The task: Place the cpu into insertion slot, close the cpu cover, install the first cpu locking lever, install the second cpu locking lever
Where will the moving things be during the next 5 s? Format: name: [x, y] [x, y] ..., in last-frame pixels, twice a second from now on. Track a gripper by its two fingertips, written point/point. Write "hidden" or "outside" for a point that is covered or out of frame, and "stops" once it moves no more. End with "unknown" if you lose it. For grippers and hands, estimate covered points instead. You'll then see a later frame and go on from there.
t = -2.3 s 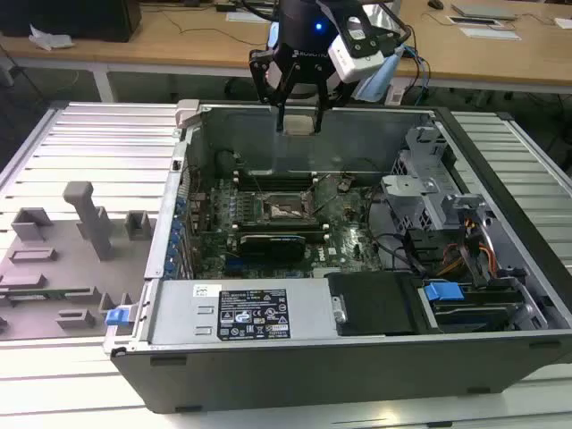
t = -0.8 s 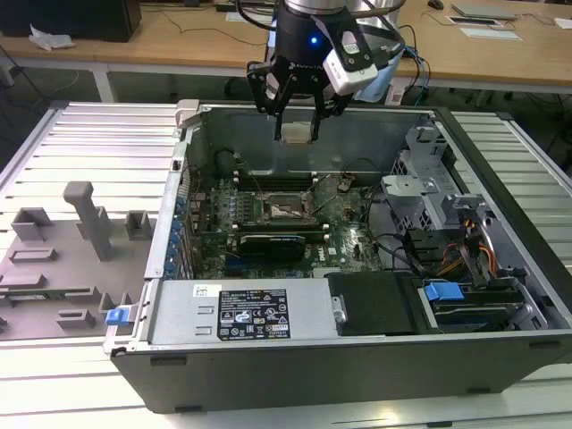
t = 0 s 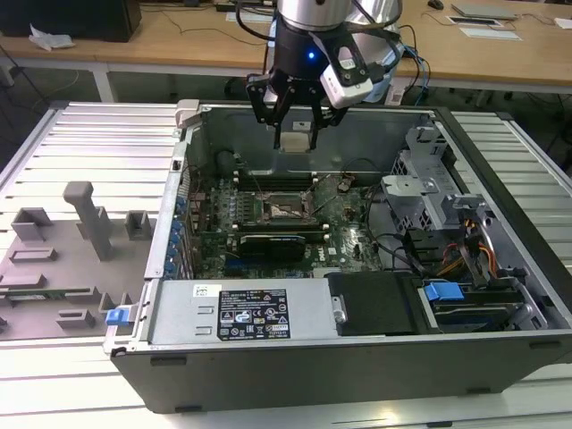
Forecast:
silver square CPU: [295, 142] [294, 148] [293, 154] [293, 159] [292, 162] [291, 166] [291, 171] [291, 174] stops
gripper: [309, 148]/[279, 147] [309, 154]/[279, 153] [308, 159]/[279, 158] [307, 162]/[278, 162] [307, 166]/[278, 165] [306, 171]/[278, 171] [305, 176]/[277, 176] [305, 179]/[277, 177] [306, 180]/[278, 176] stops

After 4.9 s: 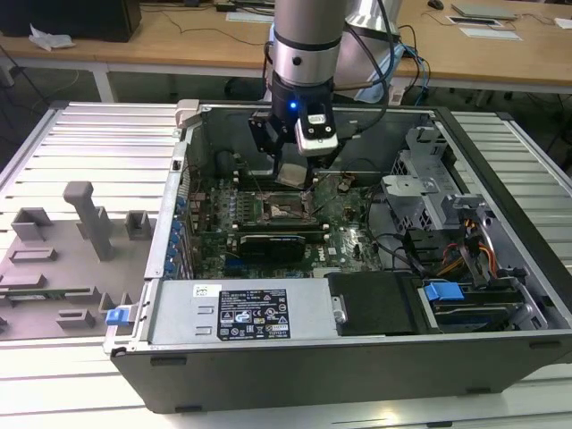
gripper: [307, 183]/[281, 175] [307, 184]/[282, 175] [308, 185]/[284, 174] [308, 187]/[286, 174] [308, 189]/[288, 174] [307, 191]/[291, 174] [307, 192]/[292, 175] [306, 193]/[294, 175] [305, 194]/[295, 176] stops

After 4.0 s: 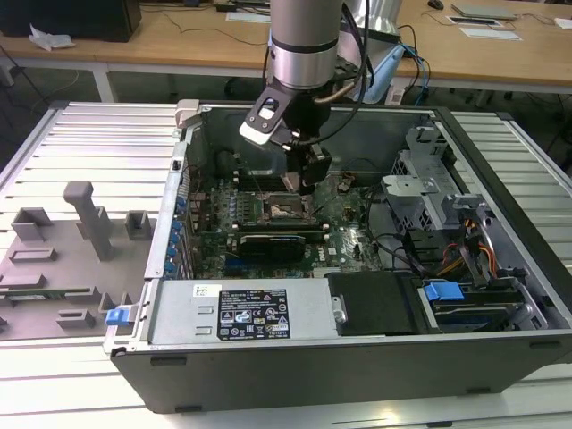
silver square CPU: [297, 181] [297, 182] [296, 183] [296, 184] [295, 187] [293, 191] [290, 195] [289, 196] [288, 200] [286, 203] [285, 204]
gripper: [305, 194]/[295, 176] [304, 195]/[297, 176] [303, 197]/[298, 177] [303, 197]/[299, 178] [300, 201]/[297, 181] [297, 205]/[293, 186] [294, 207]/[290, 188] [292, 208]/[288, 189] [288, 210]/[285, 191] [287, 215]/[284, 196] [287, 216]/[284, 198]

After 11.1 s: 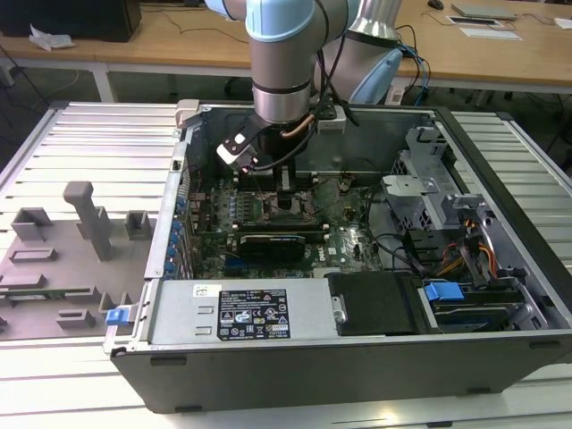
gripper: [285, 207]/[285, 207] [286, 206]/[285, 206] [286, 201]/[286, 201] [286, 199]/[286, 199] [288, 198]/[288, 198] [289, 191]/[289, 190] [290, 183]/[290, 182] stops

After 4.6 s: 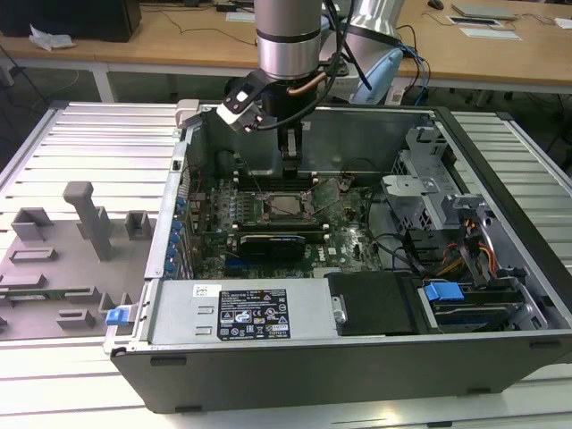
gripper: [290, 181]/[290, 181] [292, 179]/[292, 179] [302, 179]/[302, 179] [311, 179]/[311, 179] [324, 179]/[324, 179] [333, 179]/[333, 179] [345, 180]/[345, 180] [348, 183]/[348, 183] [348, 188]/[348, 188] stops

